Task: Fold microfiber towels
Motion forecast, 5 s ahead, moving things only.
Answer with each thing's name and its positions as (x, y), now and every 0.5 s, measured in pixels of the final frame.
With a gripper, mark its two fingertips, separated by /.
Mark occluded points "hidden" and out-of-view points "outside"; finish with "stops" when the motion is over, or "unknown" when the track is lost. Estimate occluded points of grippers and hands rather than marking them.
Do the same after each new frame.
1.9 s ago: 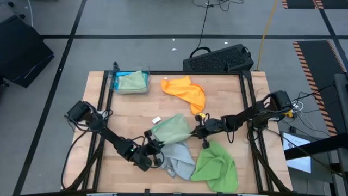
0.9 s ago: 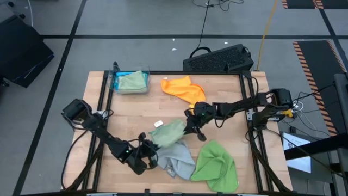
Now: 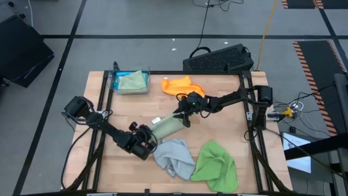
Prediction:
pale green microfiber towel: (166, 127) (167, 127) (168, 127) (168, 127) (168, 127) (165, 128) (160, 121) (149, 101) (138, 82) (135, 78) (134, 79)
robot's left gripper: (151, 130)/(152, 131) (148, 124)/(153, 129) (159, 121)/(163, 128) (160, 122)/(164, 127) (162, 126)/(164, 128) (162, 126)/(162, 127) (158, 120)/(158, 120) (148, 105)/(148, 106) (133, 83)/(134, 83) (130, 75)/(130, 76) (129, 81)/(129, 81)
robot's right gripper: (173, 116)/(173, 113) (176, 114)/(176, 106) (176, 119)/(177, 112) (178, 119)/(180, 111) (179, 121)/(180, 113) (178, 123)/(178, 114) (175, 119)/(175, 110) stops

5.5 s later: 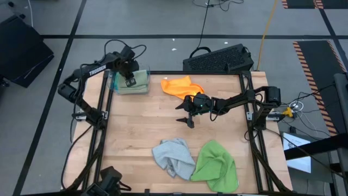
orange microfiber towel: (186, 93) (186, 93) (186, 93) (186, 93) (186, 93) (186, 93) (186, 93) (186, 93) (186, 93) (186, 98) (185, 103)
robot's left gripper: (131, 76)/(132, 78) (128, 66)/(131, 73) (130, 70)/(132, 72) (132, 75)/(132, 75) (135, 71)/(137, 73) (139, 78)/(139, 79) (140, 76)/(141, 76) (144, 80)/(145, 81) (157, 98)/(158, 99) (168, 111)/(169, 112) (169, 117)/(170, 118)
robot's right gripper: (176, 120)/(176, 109) (176, 121)/(176, 111) (176, 121)/(176, 111) (176, 121)/(176, 111) (177, 122)/(176, 111) (176, 122)/(176, 112) (176, 122)/(176, 112) (183, 117)/(184, 107) (194, 111)/(198, 101) (195, 107)/(198, 100) (193, 112)/(194, 111)

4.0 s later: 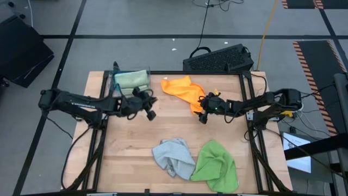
orange microfiber towel: (186, 93) (186, 98) (185, 103) (185, 109) (190, 116) (193, 116) (195, 112) (200, 106) (199, 108) (193, 111) (194, 111)
robot's left gripper: (157, 98)/(158, 99) (168, 111)/(169, 112) (169, 117)/(170, 118) (170, 117)/(171, 119) (180, 120)/(183, 126) (195, 115)/(198, 123) (198, 116)/(201, 123) (199, 111)/(204, 122) (201, 110)/(202, 113) (191, 116)/(191, 116) (190, 114)/(190, 115)
robot's right gripper: (194, 111)/(198, 101) (195, 107)/(198, 100) (193, 112)/(194, 111) (193, 121)/(193, 121) (198, 118)/(198, 118) (200, 117)/(200, 116) (203, 108)/(203, 107) (205, 102)/(206, 101) (203, 102)/(203, 101) (206, 112)/(207, 109) (206, 129)/(206, 121)

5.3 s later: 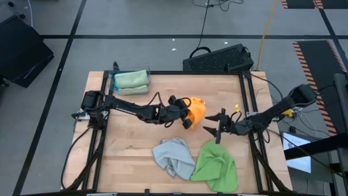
orange microfiber towel: (194, 111) (195, 112) (195, 112) (194, 114) (194, 115) (194, 115) (194, 115) (195, 116) (196, 118) stops
robot's left gripper: (192, 108)/(192, 108) (193, 108)/(193, 108) (194, 115)/(194, 115) (187, 116)/(189, 123) (185, 116)/(186, 119) (186, 117)/(188, 125) (185, 111)/(186, 117) (191, 112)/(191, 112) (191, 126)/(191, 126) (190, 123)/(190, 124) (190, 127)/(190, 128)
robot's right gripper: (203, 127)/(205, 118) (192, 119)/(197, 111) (197, 113)/(197, 112) (203, 113)/(203, 113) (203, 114)/(203, 114) (203, 109)/(203, 109) (202, 108)/(202, 108) (203, 111)/(203, 111) (206, 118)/(206, 115) (203, 126)/(203, 118) (194, 126)/(194, 120)

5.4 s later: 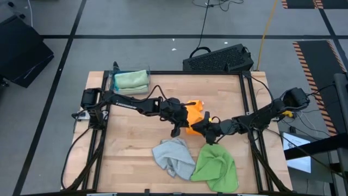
orange microfiber towel: (196, 120) (196, 121) (198, 120) (201, 117) (201, 114) (195, 112) (187, 113) (185, 115) (185, 116) (185, 118) (187, 118)
robot's left gripper: (190, 126)/(190, 127) (187, 123)/(187, 128) (181, 117)/(182, 125) (193, 127)/(194, 136) (189, 126)/(190, 132) (174, 105)/(174, 105) (177, 111)/(179, 119) (189, 121)/(191, 129) (187, 127)/(188, 132) (189, 138)/(189, 139) (190, 139)/(191, 143)
robot's right gripper: (191, 128)/(191, 126) (193, 124)/(193, 124) (202, 111)/(202, 111) (211, 98)/(211, 98) (212, 97)/(212, 97) (208, 107)/(208, 107) (204, 112)/(204, 112) (205, 108)/(205, 108) (208, 101)/(208, 101) (209, 98)/(209, 98) (209, 98)/(209, 98)

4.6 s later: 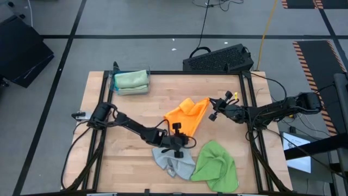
orange microfiber towel: (185, 118) (188, 118) (190, 117) (192, 117) (189, 120) (185, 124) (185, 125) (185, 126) (189, 132) (194, 137) (197, 142)
robot's left gripper: (189, 140)/(189, 140) (190, 139)/(191, 145) (193, 127)/(195, 132) (196, 131)/(196, 132) (190, 130)/(190, 131) (184, 147)/(183, 147) (183, 145)/(183, 145) (183, 145)/(183, 145) (184, 141)/(184, 142) (182, 126)/(182, 127) (176, 120)/(176, 121)
robot's right gripper: (209, 98)/(209, 98) (209, 98)/(209, 98) (208, 98)/(208, 98) (208, 98)/(208, 98) (206, 115)/(207, 113) (210, 138)/(209, 130) (213, 145)/(211, 139) (211, 135)/(209, 133) (209, 131)/(209, 131) (210, 114)/(210, 114) (225, 115)/(225, 115)

